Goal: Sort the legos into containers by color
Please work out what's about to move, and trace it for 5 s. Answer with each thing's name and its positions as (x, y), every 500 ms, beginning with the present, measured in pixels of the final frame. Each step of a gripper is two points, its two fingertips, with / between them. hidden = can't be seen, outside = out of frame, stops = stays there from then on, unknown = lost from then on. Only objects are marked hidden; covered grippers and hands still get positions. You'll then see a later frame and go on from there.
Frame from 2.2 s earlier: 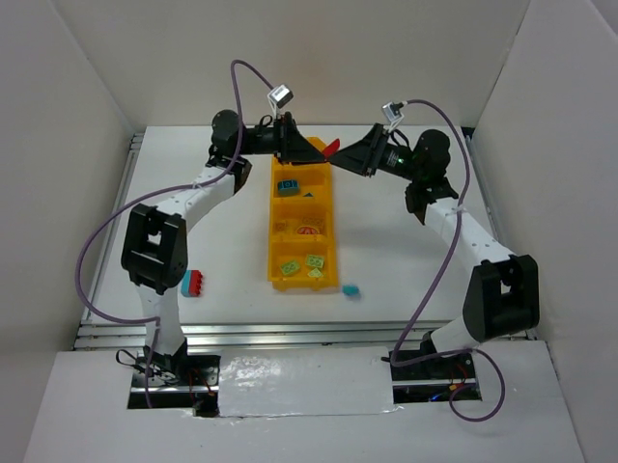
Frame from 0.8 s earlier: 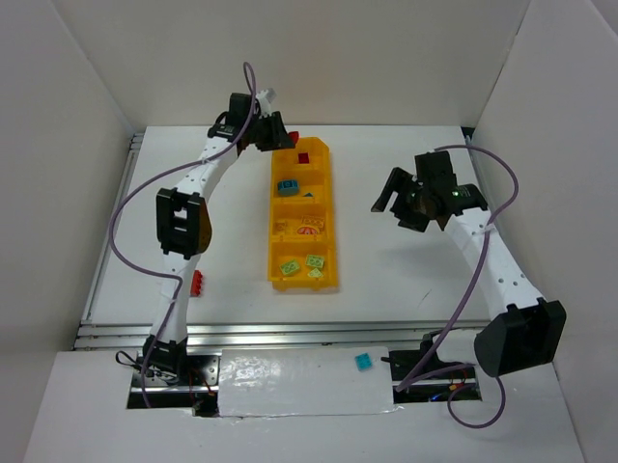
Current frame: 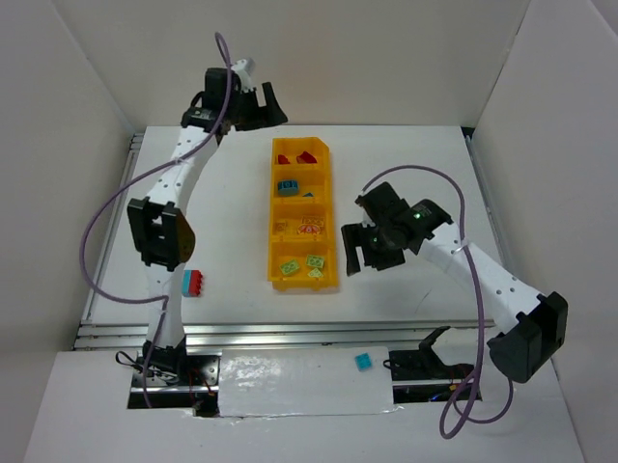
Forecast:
small square teal lego: (363, 362) (363, 362) (363, 362) (364, 362) (368, 362) (358, 355) (343, 338) (328, 294) (328, 225) (324, 180) (317, 172)
robot's left gripper: (260, 122)/(285, 118) (213, 155)/(242, 147) (207, 178)/(237, 170) (203, 182)/(234, 175) (202, 185)/(233, 179) (200, 186)/(231, 179) (194, 182)/(226, 175) (192, 182)/(225, 176) (190, 180)/(223, 174) (190, 184)/(223, 177) (190, 187)/(223, 179)
robot's right gripper: (349, 273)/(377, 268) (355, 336)/(382, 329) (354, 351)/(380, 344) (352, 356)/(373, 351) (361, 362)/(372, 359) (358, 360)/(370, 356) (334, 334)/(347, 332) (317, 290)/(330, 288) (323, 221)/(336, 222) (321, 167)/(332, 169) (308, 162)/(319, 165)

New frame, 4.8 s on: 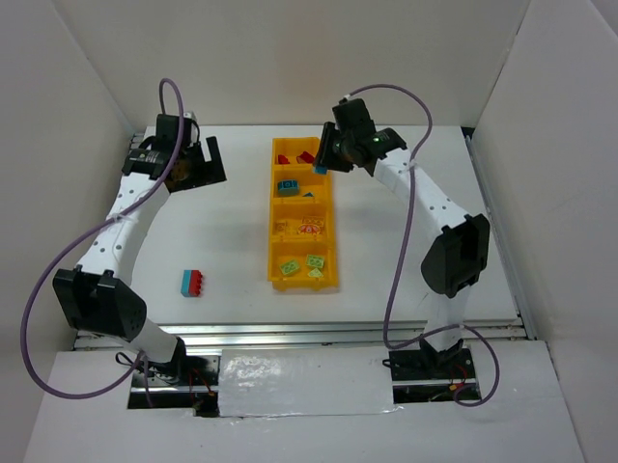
small square teal lego: (320, 169) (312, 178) (307, 189) (306, 192) (306, 192) (306, 192) (306, 192) (306, 192) (306, 192) hidden hidden
long teal lego: (186, 283) (186, 283) (186, 283) (186, 283) (186, 283) (186, 283) (186, 281) (197, 258) (233, 207) (264, 194) (287, 189)
long red lego: (196, 283) (196, 283) (196, 283) (196, 283) (196, 283) (196, 283) (195, 280) (206, 257) (243, 207) (273, 194) (295, 189)
robot's left gripper: (189, 184)/(222, 177) (187, 193)/(220, 185) (172, 226)/(205, 216) (179, 280)/(210, 269) (176, 286)/(205, 271) (170, 285)/(199, 271) (182, 280)/(198, 272) (191, 254)/(206, 246) (224, 194)/(238, 189) (283, 177)/(295, 173) (293, 177)/(303, 171)
robot's right gripper: (315, 164)/(326, 166) (307, 174)/(319, 178) (295, 163)/(322, 172) (299, 154)/(328, 159) (303, 180)/(332, 185) (315, 174)/(346, 179) (332, 172)/(364, 178) (393, 178)/(422, 198) (370, 187)/(399, 203) (290, 195)/(315, 195) (289, 186)/(299, 186)

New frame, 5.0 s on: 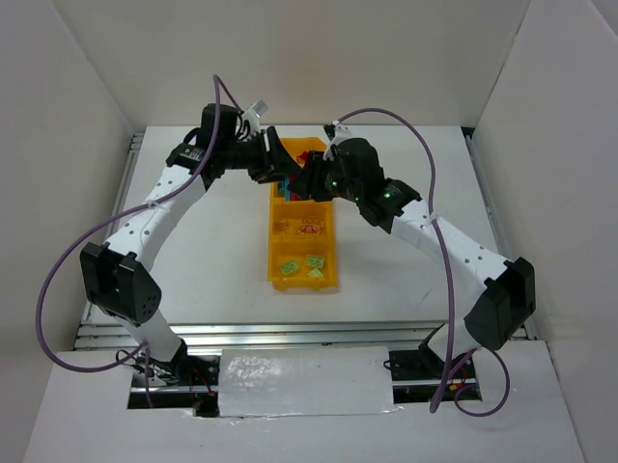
long teal lego: (287, 189) (285, 191) (293, 187) (302, 181) (302, 179) (300, 174) (291, 168) (281, 182) (281, 187) stops
long red lego: (295, 189) (295, 191) (303, 187) (312, 180) (313, 177) (318, 174) (335, 166) (339, 146) (329, 138) (306, 146) (299, 154)
robot's left gripper: (293, 177)/(303, 171) (286, 175)/(307, 166) (275, 167)/(290, 161) (297, 175)/(299, 176) (304, 173)/(303, 173) (304, 171)/(305, 171) (290, 157)/(297, 157) (277, 176)/(286, 175) (280, 184)/(304, 183) (258, 153)/(287, 150) (237, 181)/(266, 178)
robot's right gripper: (289, 186)/(299, 186) (283, 187)/(294, 187) (311, 184)/(318, 187) (305, 177)/(307, 178) (306, 175)/(306, 175) (312, 174)/(312, 174) (330, 166)/(335, 168) (334, 144)/(340, 149) (324, 136)/(329, 142) (302, 140)/(307, 147) (293, 137)/(307, 152)

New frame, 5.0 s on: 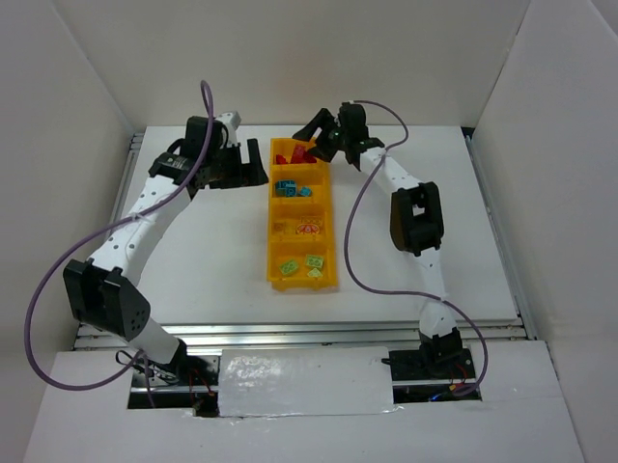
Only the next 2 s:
robot's left gripper: (237, 181)/(266, 178) (217, 160)/(249, 155) (187, 157)/(222, 150) (136, 161)/(176, 150) (109, 189)/(149, 172)
robot's right gripper: (293, 137)/(307, 152) (295, 137)/(316, 150) (386, 116)/(421, 126) (424, 186)/(461, 201) (458, 193)/(495, 215)

